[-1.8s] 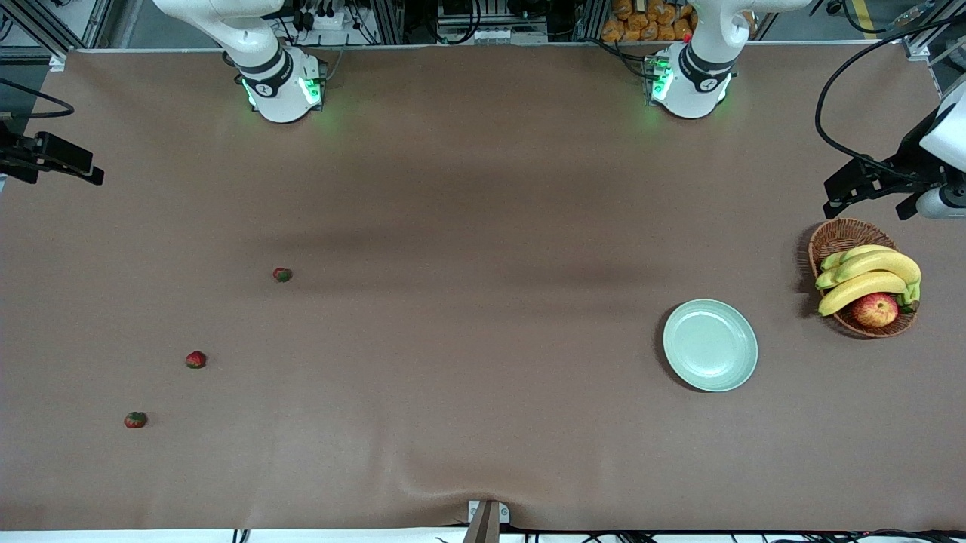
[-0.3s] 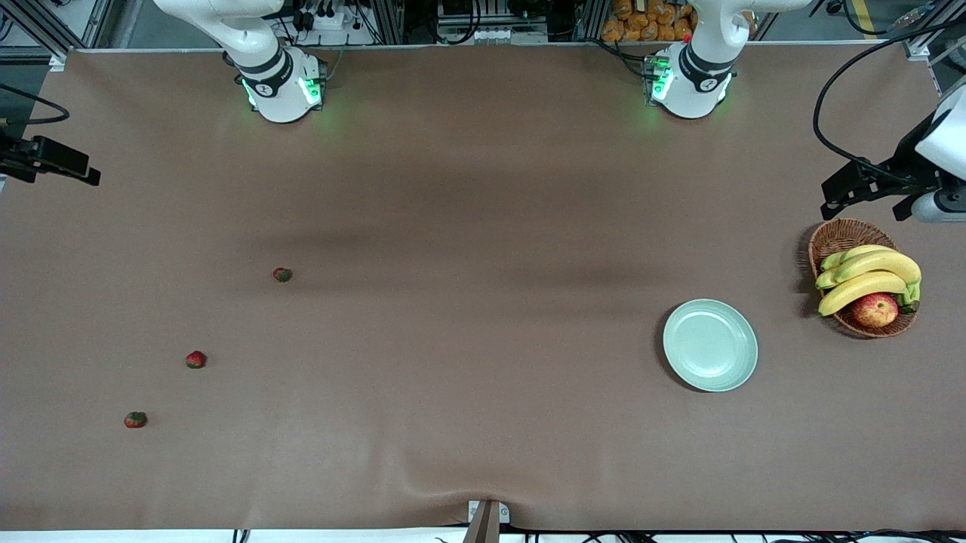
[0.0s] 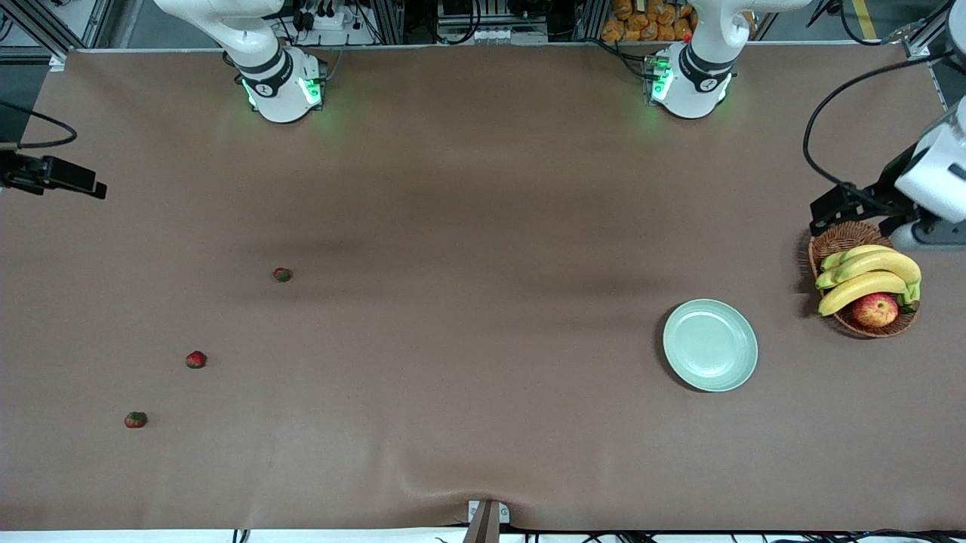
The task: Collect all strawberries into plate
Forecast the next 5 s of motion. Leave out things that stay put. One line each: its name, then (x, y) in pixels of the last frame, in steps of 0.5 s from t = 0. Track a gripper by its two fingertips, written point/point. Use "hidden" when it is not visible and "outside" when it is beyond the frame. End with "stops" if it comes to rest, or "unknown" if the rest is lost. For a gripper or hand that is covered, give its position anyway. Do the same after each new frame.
robot's left gripper: (815, 232)/(878, 231) (804, 250)/(866, 250) (807, 250)/(869, 250) (803, 250)/(865, 250) (803, 250)/(865, 250) (803, 250)/(866, 250) (793, 252)/(853, 253) (785, 257)/(844, 258) stops
robot's right gripper: (47, 189)/(104, 192) (75, 236)/(127, 240) (110, 305)/(154, 313) (149, 332)/(185, 344) (160, 347)/(196, 360) (171, 347)/(206, 360) (177, 350)/(209, 362) (192, 354)/(203, 358) (216, 347)/(227, 351) (280, 347)/(291, 351) (363, 335)/(374, 341)

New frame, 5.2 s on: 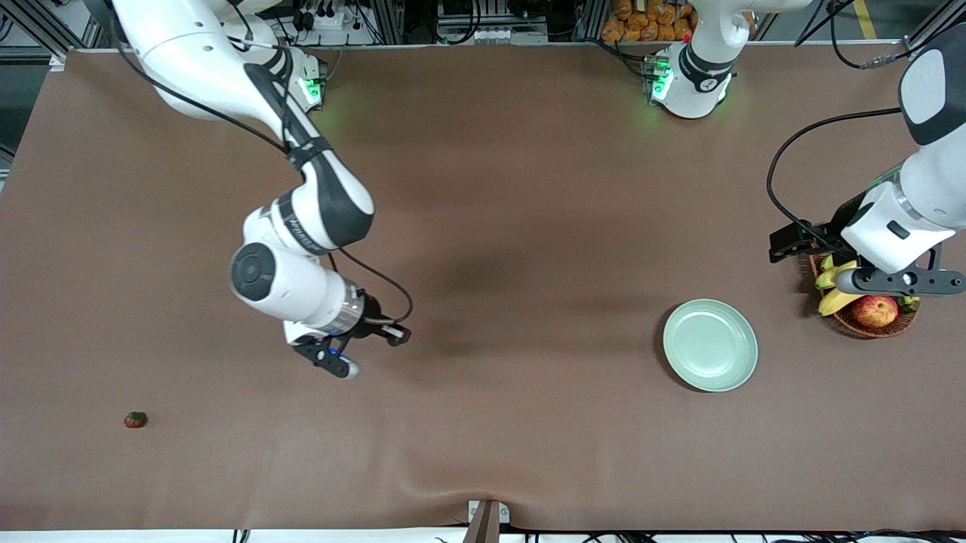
robot's left gripper: (774, 258)/(831, 261) (741, 268)/(796, 272) (717, 282)/(770, 287) (712, 283)/(764, 288) (638, 290)/(687, 296) (577, 303)/(623, 308) (558, 303)/(604, 307) (526, 307)/(569, 311) (480, 280)/(521, 281) (489, 282)/(528, 286) (493, 284)/(525, 287)
robot's right gripper: (394, 331)/(405, 336) (470, 314)/(481, 320) (507, 280)/(518, 286) (470, 290)/(498, 307) (351, 300)/(389, 321) (262, 269)/(299, 286) (249, 252)/(284, 266) (253, 263)/(285, 277) (257, 266)/(289, 281) (261, 265)/(293, 279) (273, 267)/(291, 274)

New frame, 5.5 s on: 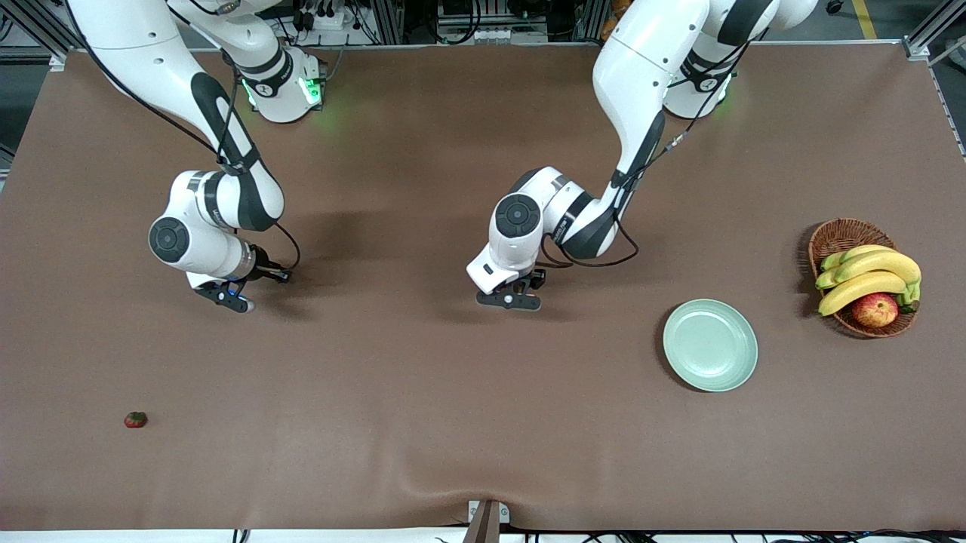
dark leafy strawberry: (282, 275) (281, 284) (293, 291) (314, 291) (344, 291) (385, 295) (443, 308) (480, 322) (501, 330) hidden (498, 323)
robot's left gripper: (495, 285)/(521, 288) (497, 285)/(516, 287) (494, 282)/(513, 284) (499, 284)/(512, 285) (519, 302)/(533, 304) (627, 334)/(643, 336) (701, 335)/(715, 338) (681, 337)/(701, 341) (668, 338)/(710, 348) (611, 320)/(653, 329) (548, 309)/(590, 317)
robot's right gripper: (276, 269)/(288, 274) (273, 278)/(286, 284) (295, 284)/(305, 291) (314, 284)/(324, 291) (348, 284)/(357, 291) (384, 289)/(396, 294) (442, 303)/(454, 307) (479, 318)/(490, 324) (501, 323)/(515, 330) (487, 325)/(516, 341) (400, 331)/(432, 347)

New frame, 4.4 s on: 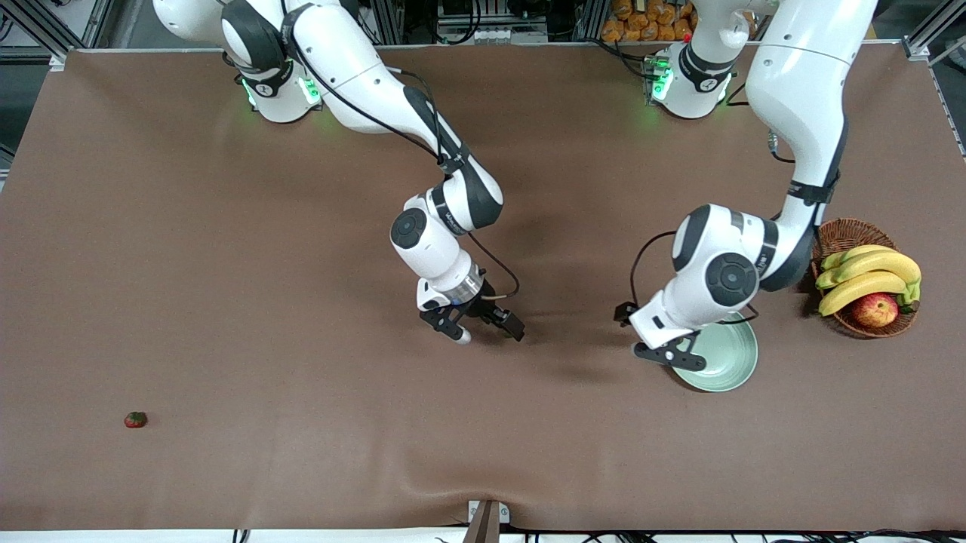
robot's left gripper: (623, 324)/(665, 333) (561, 309)/(603, 317) (528, 332)/(568, 340) (477, 317)/(517, 324) (479, 321)/(516, 329) (485, 322)/(508, 328) (491, 329)/(504, 332) (557, 346)/(570, 350) (666, 341)/(681, 346) (699, 338)/(713, 343) (689, 340)/(716, 350)
robot's right gripper: (492, 321)/(520, 337) (425, 330)/(457, 346) (273, 347)/(303, 370) (119, 352)/(153, 371) (113, 405)/(149, 417) (111, 422)/(151, 430) (113, 425)/(147, 432) (116, 422)/(149, 429) (119, 420)/(150, 426) (127, 424)/(141, 427) (173, 418)/(186, 421)

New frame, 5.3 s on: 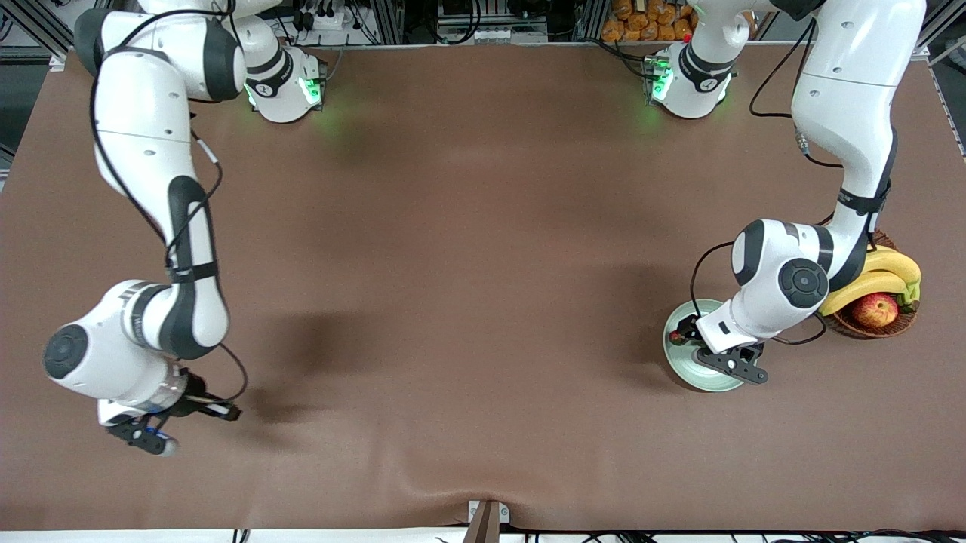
robot's left gripper: (685, 342)/(725, 357) (663, 343)/(703, 361) (642, 340)/(682, 358) (619, 334)/(659, 351) (620, 334)/(660, 350) (560, 313)/(600, 323) (508, 298)/(548, 307) (493, 308)/(531, 320) (501, 314)/(535, 325) stops
robot's right gripper: (223, 411)/(235, 416) (351, 385)/(361, 393) (430, 362)/(441, 369) (475, 330)/(488, 336) (428, 341)/(461, 359) (304, 349)/(347, 364) (210, 339)/(255, 353) (113, 296)/(163, 306) (58, 248)/(111, 253) (51, 207)/(108, 209) (58, 187)/(116, 188)

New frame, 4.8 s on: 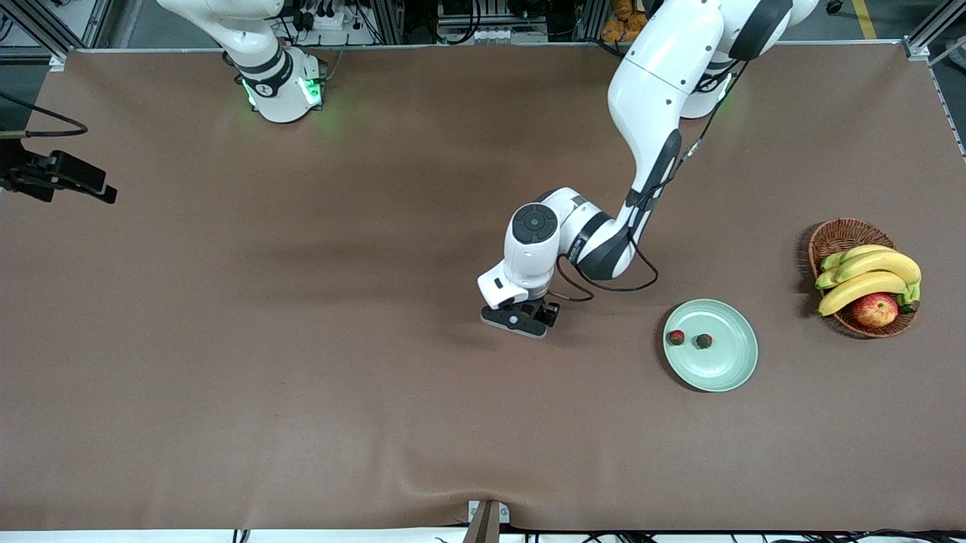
robot's left gripper: (505, 316)/(536, 326) (507, 318)/(529, 324) (512, 322)/(525, 326) (565, 336)/(580, 341) (677, 346)/(692, 352) (711, 356)/(725, 364) (702, 355)/(738, 376) (714, 372)/(759, 397) (743, 380)/(798, 407) (769, 334)/(826, 352) (796, 244)/(857, 250)

